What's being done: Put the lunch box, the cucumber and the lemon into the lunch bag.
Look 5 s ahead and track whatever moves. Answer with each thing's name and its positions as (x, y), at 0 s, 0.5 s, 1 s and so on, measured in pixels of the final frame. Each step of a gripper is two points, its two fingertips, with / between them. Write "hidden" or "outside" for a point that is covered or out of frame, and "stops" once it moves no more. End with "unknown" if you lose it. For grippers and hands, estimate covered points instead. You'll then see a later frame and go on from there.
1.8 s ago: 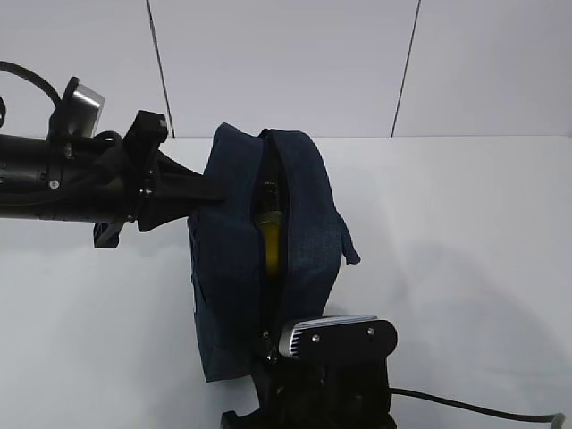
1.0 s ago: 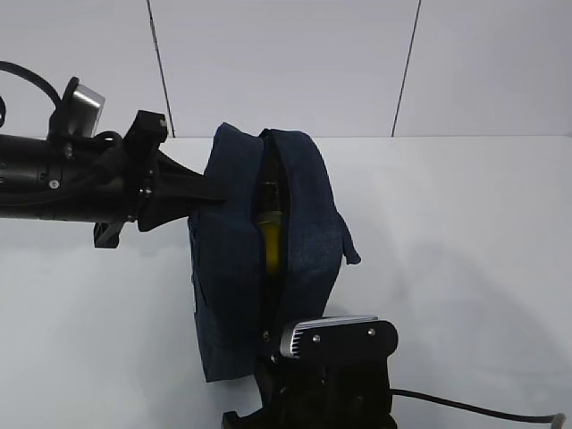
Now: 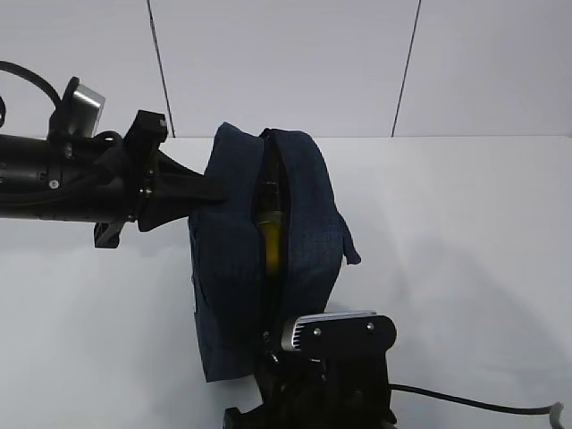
robot's right gripper: (260, 373)/(278, 370) (258, 371)/(275, 368) (261, 370)/(275, 367) (266, 368)/(267, 368) (272, 373)/(272, 373) (257, 389)/(257, 388) (258, 387)/(258, 386) (261, 359)/(262, 359) (256, 361)/(257, 360) (262, 346)/(262, 345) (266, 328)/(266, 327)

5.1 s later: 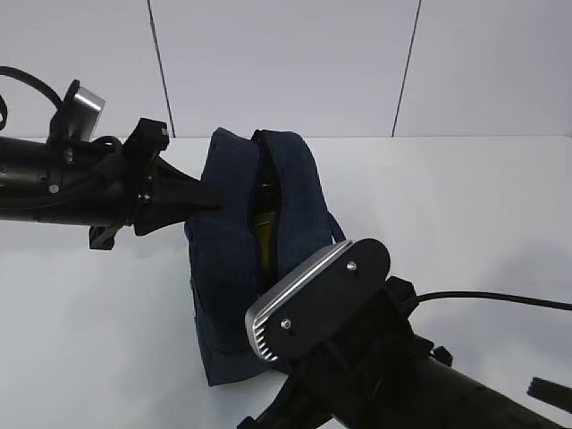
navy fabric lunch bag: (257, 256) (255, 256) (251, 255) (250, 254) (249, 254) (248, 253) (246, 250) (244, 248) (244, 247) (244, 243) (252, 232)
robot's left gripper: (224, 203)/(224, 203) (222, 206)/(222, 206) (215, 205)/(215, 205) (213, 202)/(213, 202) (213, 197)/(213, 197) (213, 193)/(213, 193) (210, 191)/(210, 191) (208, 190)/(208, 190) stops
robot's right gripper: (268, 321)/(269, 320) (256, 291)/(256, 291) (244, 271)/(245, 270) (236, 259)/(236, 258) (237, 240)/(238, 239) (244, 234)/(245, 234) (248, 225)/(248, 225) (224, 233)/(225, 233) (229, 230)/(230, 230) (242, 208)/(243, 208) (268, 186)/(269, 185)

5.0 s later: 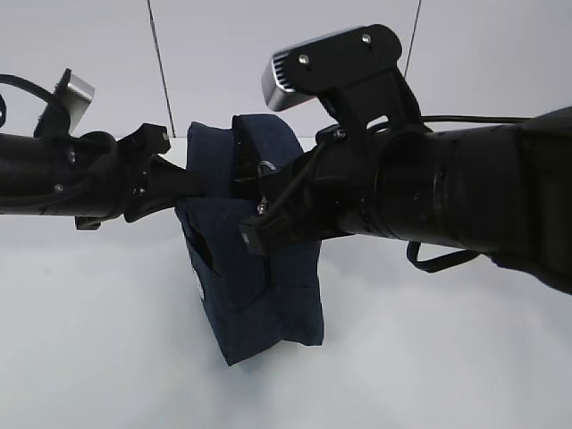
navy fabric lunch bag: (253, 232) (244, 228) (236, 225) (235, 225) (238, 225) (238, 223) (237, 224) (234, 227) (230, 229) stops
robot's left gripper: (205, 188)/(205, 188) (197, 189)/(197, 189) (188, 172)/(188, 172) (191, 173)/(195, 171) (149, 144)/(164, 118) (158, 189)/(171, 181) (173, 238)/(189, 248) (175, 244)/(198, 261) (178, 239)/(195, 253) (189, 247)/(190, 247) (191, 247)/(191, 247)
robot's right gripper: (268, 186)/(269, 185) (268, 203)/(269, 202) (244, 203)/(245, 203) (229, 223)/(229, 222) (238, 219)/(238, 219) (234, 197)/(235, 196) (235, 196)/(236, 196) (225, 200)/(225, 200) (214, 204)/(215, 203) (215, 201)/(216, 200) (209, 163)/(210, 162)

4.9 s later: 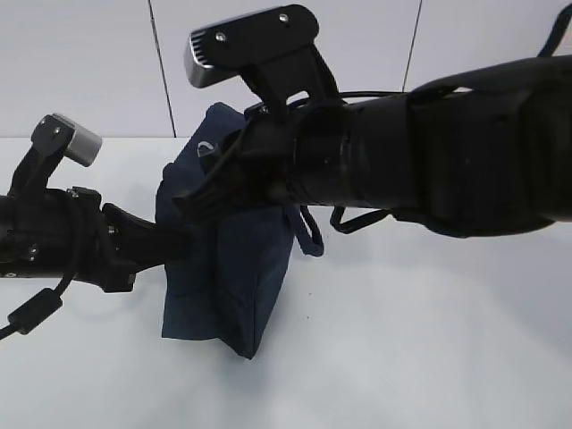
navy fabric lunch bag: (228, 230) (229, 228) (230, 229) (230, 229) (231, 229) (232, 228) (228, 228) (228, 228) (220, 226) (201, 206) (177, 204)
robot's left gripper: (191, 247)/(191, 247) (191, 246)/(191, 246) (191, 244)/(191, 244) (191, 244)/(191, 245) (191, 244)/(191, 245) (188, 246)/(188, 246) (175, 245)/(175, 246) (161, 245)/(161, 245) (143, 239)/(143, 239) (126, 182)/(126, 182) (102, 172)/(103, 172)
robot's right gripper: (208, 166)/(209, 165) (224, 150)/(224, 149) (246, 124)/(247, 124) (243, 126)/(243, 126) (260, 111)/(261, 111) (275, 94)/(275, 94) (292, 105)/(292, 105) (308, 114)/(309, 114) (307, 119)/(307, 119) (282, 146)/(283, 146) (249, 160)/(250, 160)

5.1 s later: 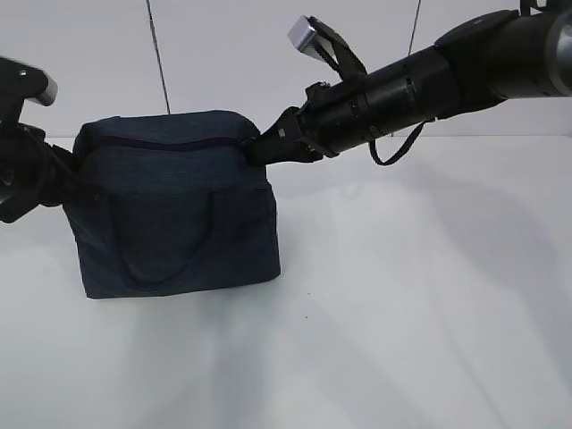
navy fabric lunch bag: (173, 205) (170, 206) (169, 205) (166, 206) (160, 206) (156, 205) (154, 204) (155, 207) (156, 209) (153, 207) (150, 206)
robot's left gripper: (101, 171)/(103, 172) (83, 118)/(114, 139) (169, 151)/(182, 193) (199, 170)/(206, 191) (182, 168)/(182, 168) (178, 165)/(179, 166) (179, 165)/(179, 166) (188, 170)/(188, 171) (189, 173)/(189, 173) (180, 168)/(180, 168) (183, 169)/(183, 169)
robot's right gripper: (247, 158)/(248, 158) (253, 170)/(254, 170) (258, 149)/(258, 149) (261, 157)/(261, 157) (262, 155)/(262, 154) (264, 137)/(264, 137) (279, 141)/(279, 141) (276, 159)/(276, 159) (270, 181)/(270, 181) (274, 170)/(275, 170) (270, 136)/(270, 137)

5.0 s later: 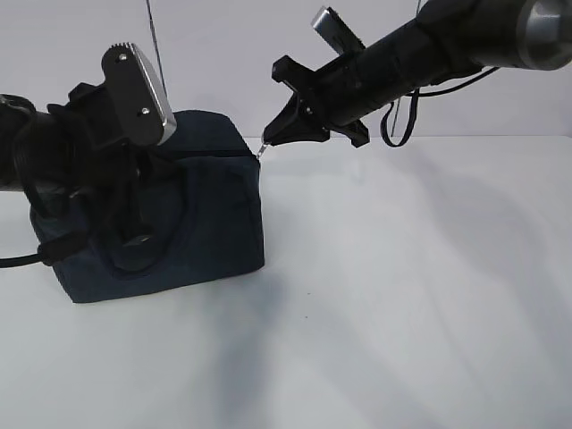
robot's left gripper: (183, 169)/(183, 169) (181, 167)/(181, 167) (174, 155)/(174, 155) (174, 153)/(174, 153) (174, 152)/(174, 153) (174, 152)/(174, 153) (171, 152)/(171, 152) (167, 153)/(167, 153) (170, 133)/(193, 159) (143, 64)/(179, 84) outside
robot's right gripper: (271, 137)/(272, 137) (286, 153)/(287, 153) (288, 162)/(289, 163) (290, 177)/(291, 177) (291, 180)/(291, 180) (290, 183)/(291, 183) (280, 180)/(287, 181) (270, 180)/(291, 180) (287, 187)/(304, 179) (302, 151)/(319, 140) (359, 47)/(381, 29)

